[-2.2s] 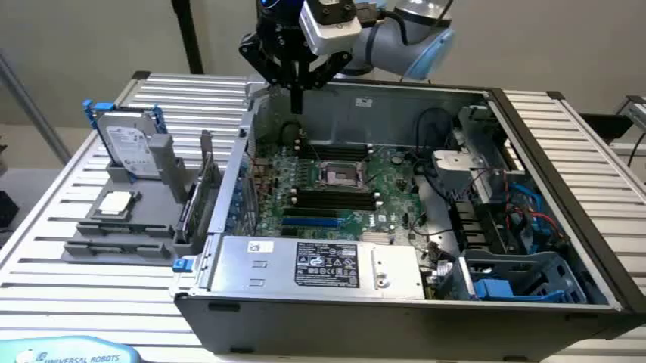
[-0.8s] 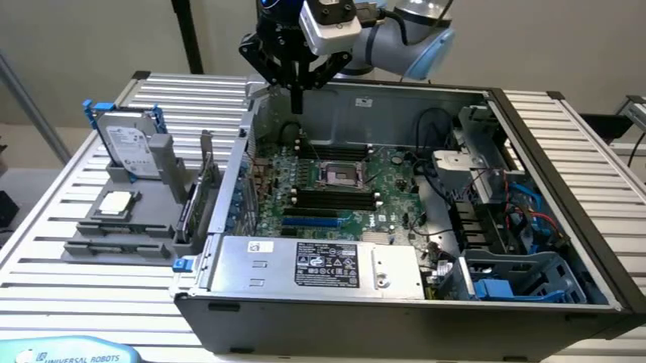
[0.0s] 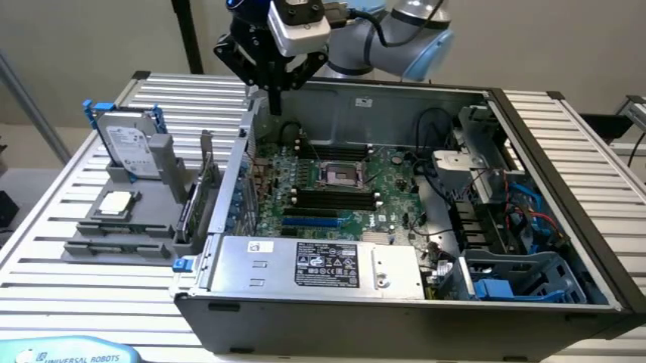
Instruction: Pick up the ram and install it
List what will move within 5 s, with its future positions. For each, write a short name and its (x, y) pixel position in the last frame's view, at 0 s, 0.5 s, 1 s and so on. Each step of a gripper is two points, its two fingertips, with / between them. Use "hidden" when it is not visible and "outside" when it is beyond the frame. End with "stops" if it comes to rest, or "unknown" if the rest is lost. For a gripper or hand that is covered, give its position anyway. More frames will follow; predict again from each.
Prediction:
gripper: (279, 109)/(278, 109) (261, 111)/(261, 111) (243, 113)/(243, 112) (224, 115)/(224, 114) (206, 117)/(205, 116) (188, 118)/(187, 118) (169, 120)/(169, 120) (143, 124)/(143, 124) (123, 128)/(122, 128) (107, 131)/(106, 131) (95, 135)/(94, 135)

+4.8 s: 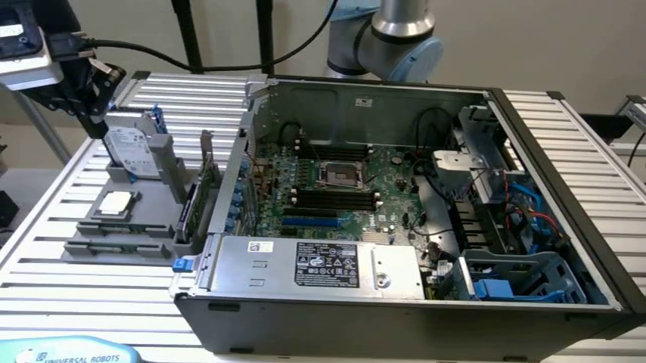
gripper: (99, 133)/(98, 133) (90, 137)/(90, 137) (84, 142)/(83, 142) (79, 148)/(78, 148) (76, 151)/(75, 151) stops

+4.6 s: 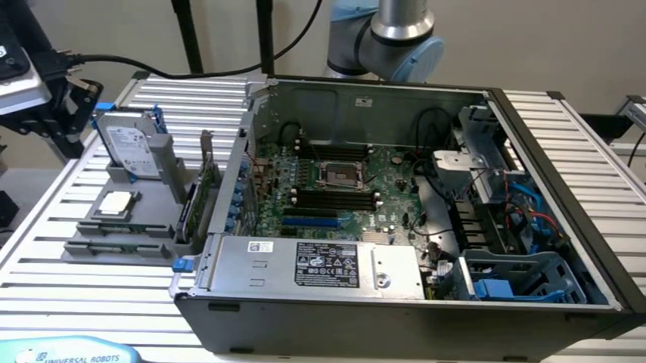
gripper: (76, 153)/(75, 153) (76, 154)/(75, 154) (76, 155)/(75, 155) (76, 156)/(75, 156) (76, 157)/(75, 157) (76, 158)/(75, 158) (76, 160)/(75, 160) (76, 161)/(76, 161) stops

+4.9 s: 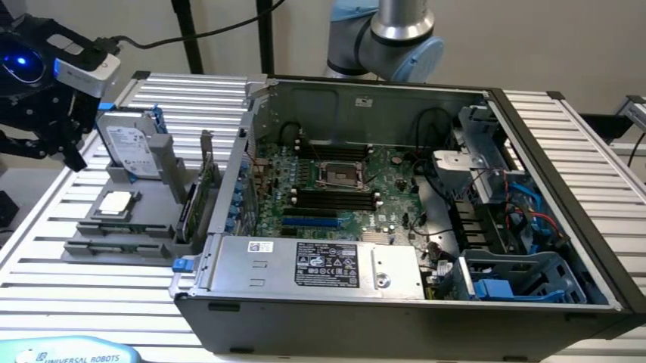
gripper: (76, 165)/(76, 165) (77, 167)/(76, 167) (77, 169)/(77, 170) (78, 171)/(78, 172) (79, 174)/(79, 174) (80, 177)/(80, 177) (82, 181)/(82, 181) (86, 185)/(83, 189) (91, 187)/(82, 203) (92, 196)/(83, 212) (96, 202)/(87, 218)

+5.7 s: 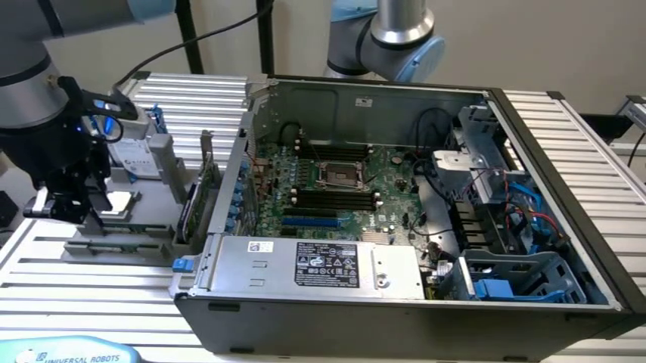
gripper: (102, 209)/(94, 225) (106, 214)/(98, 230) (109, 220)/(101, 236) (111, 226)/(103, 242) (112, 231)/(105, 248) (115, 235)/(108, 252) (117, 238)/(110, 254) stops

